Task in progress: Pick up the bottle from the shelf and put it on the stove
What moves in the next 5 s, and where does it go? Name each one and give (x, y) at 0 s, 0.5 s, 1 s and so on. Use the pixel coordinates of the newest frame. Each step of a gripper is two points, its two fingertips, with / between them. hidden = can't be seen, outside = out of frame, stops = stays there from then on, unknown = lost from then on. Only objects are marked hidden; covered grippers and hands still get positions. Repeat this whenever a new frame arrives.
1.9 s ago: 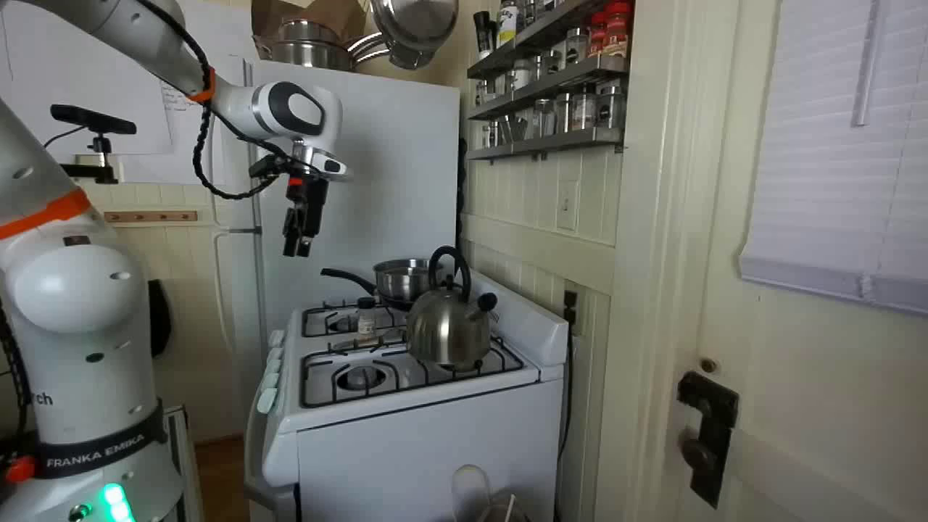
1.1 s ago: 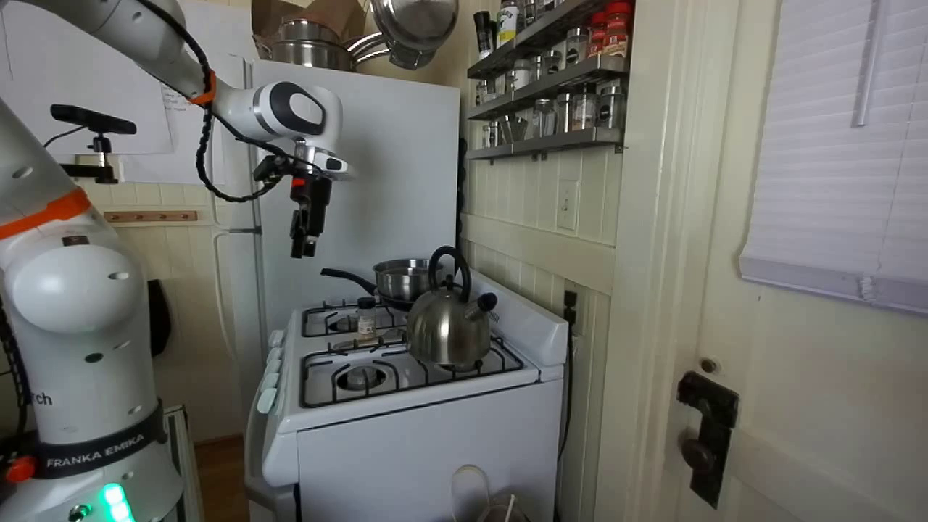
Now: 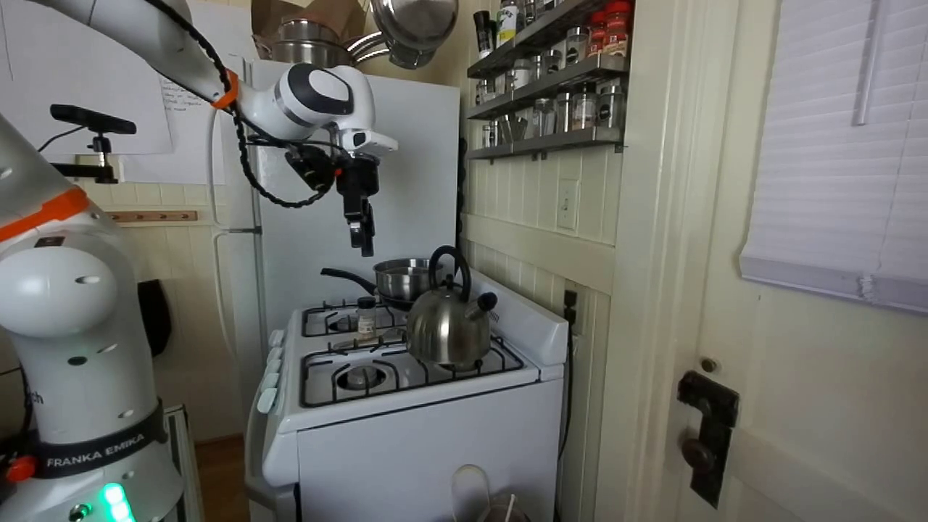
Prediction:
gripper: (360, 248)/(368, 257) (413, 155)/(421, 177) (467, 92)/(462, 120) (466, 92)/(460, 120) (515, 68)/(506, 92) (585, 40)/(565, 57) (597, 47)/(574, 59) (602, 23)/(575, 37) outside/(588, 13) (607, 23)/(576, 35) (613, 17)/(581, 33)

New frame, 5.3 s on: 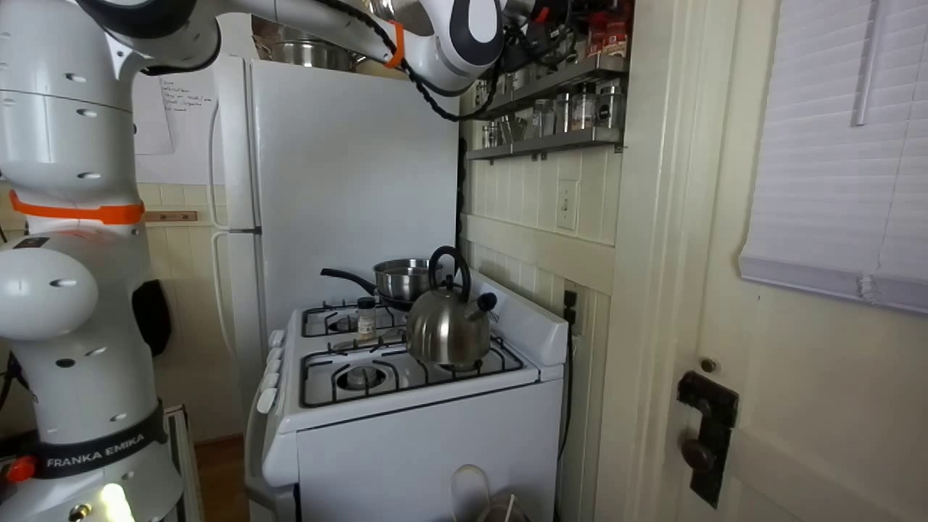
gripper: (621, 9)/(588, 29) (631, 10)/(597, 31) (636, 11)/(607, 29) (627, 21)/(598, 37) (624, 29)/(604, 39) (622, 30)/(605, 38) (627, 19)/(609, 28) (619, 26)/(602, 34) (622, 16)/(605, 24) (612, 29)/(595, 36) (613, 30)/(596, 37)

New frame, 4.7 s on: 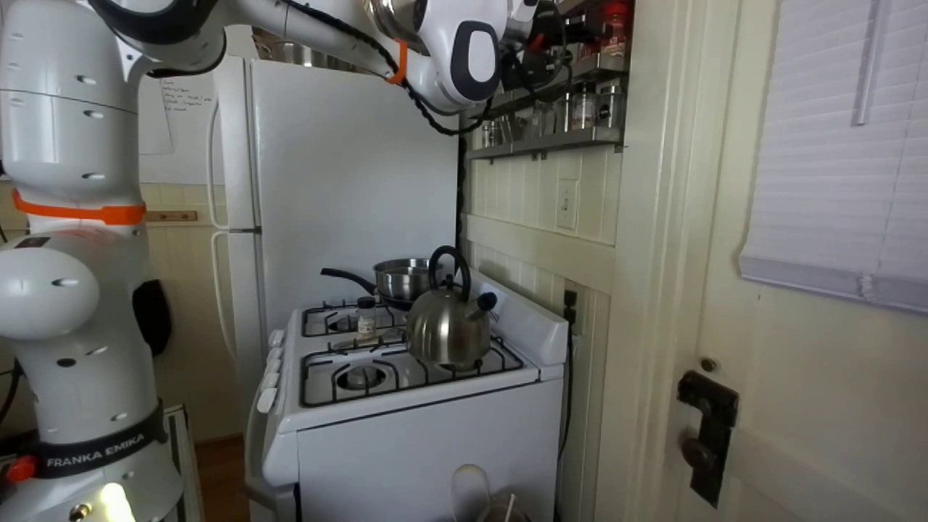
gripper: (609, 32)/(593, 39) (616, 27)/(601, 34) (622, 17)/(591, 32) (618, 24)/(585, 39) (623, 23)/(591, 38) (620, 26)/(605, 33) (621, 25)/(607, 32) (620, 21)/(606, 27) (612, 24)/(598, 30) stops

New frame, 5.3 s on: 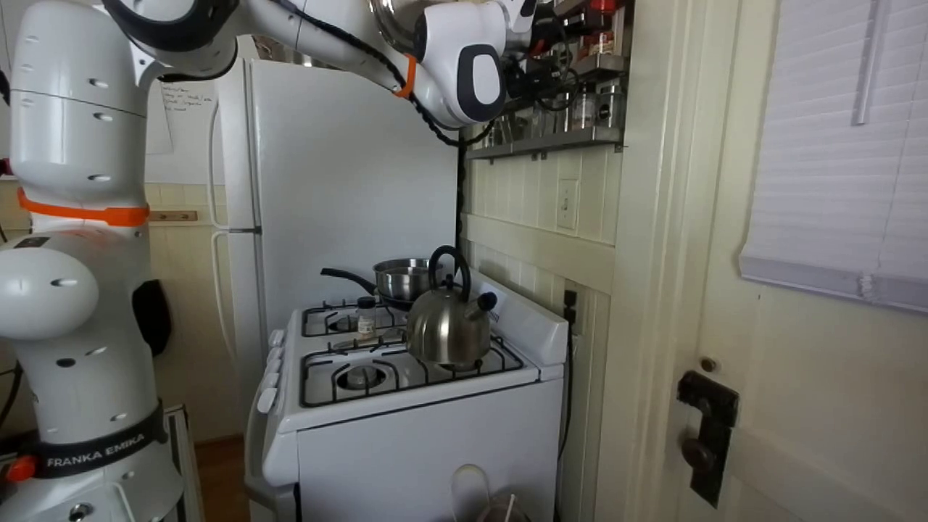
spice bottle with red cap: (602, 26) (591, 29) (581, 32) (571, 26) (546, 10) (501, 23) (451, 46) (410, 73) (394, 104) (380, 128) (345, 155)
gripper: (607, 23)/(594, 29) (593, 23)/(580, 30) (585, 26)/(572, 33) (572, 23)/(560, 30) outside outside (448, 34)/(436, 29) (414, 75)/(404, 66) (398, 117)/(392, 106) (396, 122)/(390, 111) (360, 150)/(353, 140)

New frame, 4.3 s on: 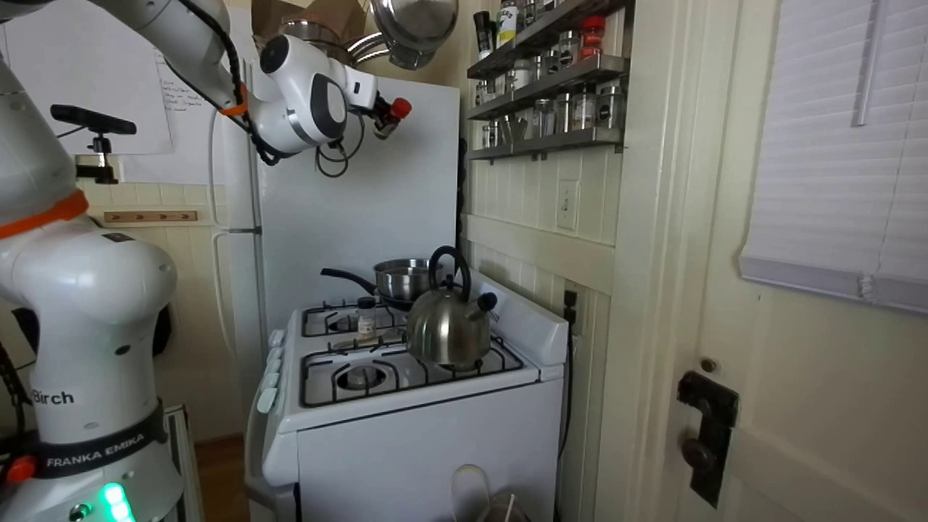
spice bottle with red cap: (392, 119) (357, 146) (323, 174) (305, 199) (304, 195) (306, 205) (299, 231) (304, 270) (322, 291) (331, 291) (332, 299)
gripper: (396, 121)/(390, 110) (381, 136)/(374, 126) (328, 174)/(319, 166) (308, 199)/(297, 194) (309, 193)/(297, 189) (319, 196)/(307, 192) (307, 225)/(296, 221) (308, 265)/(299, 263) (326, 285)/(319, 285) (336, 284)/(330, 284) (338, 293)/(333, 292)

